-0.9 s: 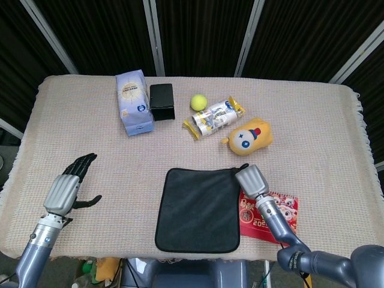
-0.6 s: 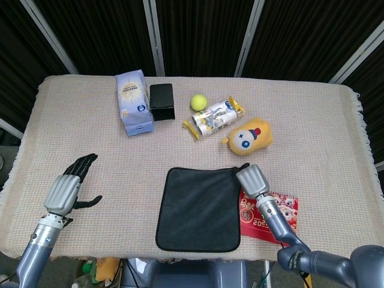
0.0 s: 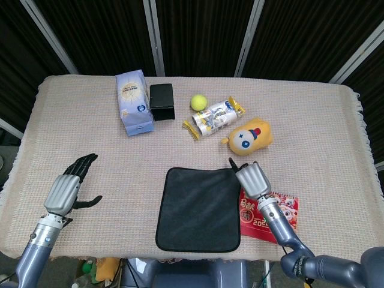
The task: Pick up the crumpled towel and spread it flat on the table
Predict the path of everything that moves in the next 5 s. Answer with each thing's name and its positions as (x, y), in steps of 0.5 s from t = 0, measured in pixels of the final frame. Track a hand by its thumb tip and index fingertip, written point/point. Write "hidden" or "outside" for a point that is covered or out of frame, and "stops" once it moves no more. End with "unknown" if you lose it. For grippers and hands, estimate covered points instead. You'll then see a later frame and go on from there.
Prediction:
left robot hand: (101, 197)/(97, 155) (104, 200)/(100, 158) (113, 196)/(117, 161) (130, 191)/(152, 159) (158, 184)/(179, 163) (163, 189)/(180, 172) (162, 190)/(178, 173) (155, 187)/(172, 170) (154, 186)/(171, 168) (149, 188)/(164, 156) (118, 193)/(119, 153)
right robot hand: (244, 185)/(230, 158) (256, 185)/(245, 155) (291, 188)/(290, 158) (290, 189)/(289, 160) (289, 189)/(287, 160) (288, 189)/(286, 159) (288, 188)/(287, 159) (288, 188)/(287, 159) (287, 188)/(286, 159) (287, 189)/(286, 159) (284, 195)/(283, 162)

